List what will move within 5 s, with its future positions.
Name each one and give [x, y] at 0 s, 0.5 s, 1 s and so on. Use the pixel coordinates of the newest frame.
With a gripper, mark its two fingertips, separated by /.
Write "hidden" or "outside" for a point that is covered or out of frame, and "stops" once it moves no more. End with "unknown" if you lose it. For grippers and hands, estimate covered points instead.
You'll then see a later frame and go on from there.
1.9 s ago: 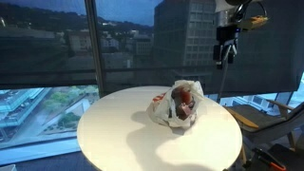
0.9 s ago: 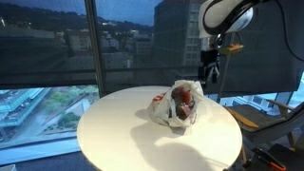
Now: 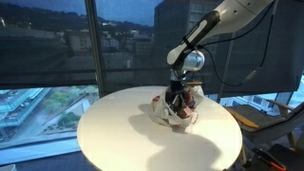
dark gray case: [177, 103] [177, 104] [177, 103] [177, 103] [178, 103] [178, 103] [180, 101] [185, 97] [185, 99] [166, 107] [156, 110]
gripper: [180, 108]/[171, 111] [178, 109]/[166, 111] [183, 105]/[169, 104] [182, 104]/[169, 101] [181, 107]/[168, 104] [176, 108]/[168, 106] [175, 107]/[174, 107] [184, 106]/[183, 106] [184, 110]/[183, 110] [167, 119]/[167, 119] [159, 126]/[159, 126]

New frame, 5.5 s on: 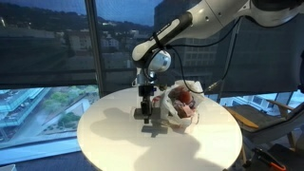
dark gray case: [147, 114] [139, 130] [136, 132] stops
gripper: [149, 122]/[148, 124] [145, 114]/[141, 118] [143, 99]/[137, 103] [158, 82]/[149, 85] [184, 87]/[173, 89] [190, 100]/[178, 100] [188, 103]/[176, 103] [193, 98]/[180, 98] [189, 100]/[179, 101] [185, 100]/[182, 101] [186, 102]/[183, 102]

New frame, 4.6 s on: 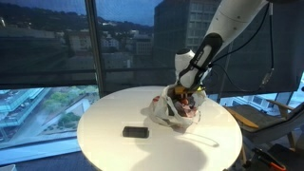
red plush vegetable with green leaves: [183, 102] [185, 102] [187, 100] [184, 95] [175, 85] [152, 91] [133, 104] [137, 117] [139, 119] [141, 117] [143, 116]
gripper: [185, 100]/[182, 101] [187, 102]/[184, 102] [194, 98]/[191, 99] [188, 89]/[186, 90] [176, 79]/[175, 81] [151, 86]/[150, 88] [136, 98]/[136, 100] [141, 100]/[139, 105] [144, 90]/[141, 97] [167, 90]/[160, 95] [182, 99]/[173, 102]

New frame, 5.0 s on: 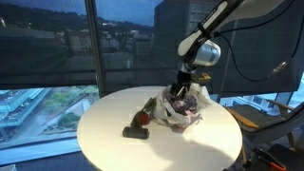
brown plush animal: [180, 110] [180, 111] [180, 111] [180, 110] [182, 107] [192, 100] [202, 96] [203, 91] [194, 82] [182, 71] [160, 81]
purple checkered cloth: [185, 104] [187, 105] [188, 105] [189, 104] [192, 103] [193, 103] hidden [190, 104] stops
gripper: [182, 99]/[173, 102] [178, 110]/[169, 112] [177, 113]/[169, 115] [176, 115]/[173, 116] [182, 112]/[179, 112] [192, 100]/[189, 100] [207, 94]/[204, 95] [207, 87]/[204, 88] [201, 75]/[198, 75] [185, 68]/[182, 69] [167, 72]/[164, 72]

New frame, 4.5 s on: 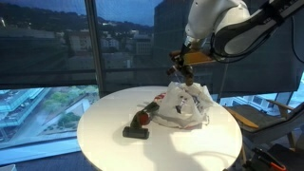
brown plush animal: [181, 70] [158, 81] [135, 93] [133, 101] [134, 109] [135, 115] stops
gripper: [184, 68]/[181, 69] [165, 72]/[162, 73] [139, 93]/[136, 94] [139, 112]/[136, 115] [141, 101]/[134, 106] [149, 83]/[139, 87] [177, 78]/[164, 79] [191, 91]/[177, 90] [193, 94]/[180, 90] [193, 103]/[180, 100] [197, 106]/[184, 104]

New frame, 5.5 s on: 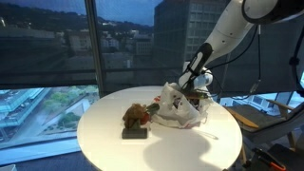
purple checkered cloth: [190, 105] [190, 105] [191, 103] [193, 98] [194, 84] [185, 67] [167, 70] [153, 96] [149, 121] [153, 128] [157, 131]
gripper: [193, 109]/[182, 109] [190, 108]/[186, 108] [192, 105]/[189, 105] [196, 94]/[193, 94] [199, 69]/[196, 69] [194, 44]/[190, 44] [170, 48]/[166, 49] [157, 83]/[155, 85] [150, 112]/[148, 114] [158, 102]/[152, 107] [174, 86]/[165, 90]

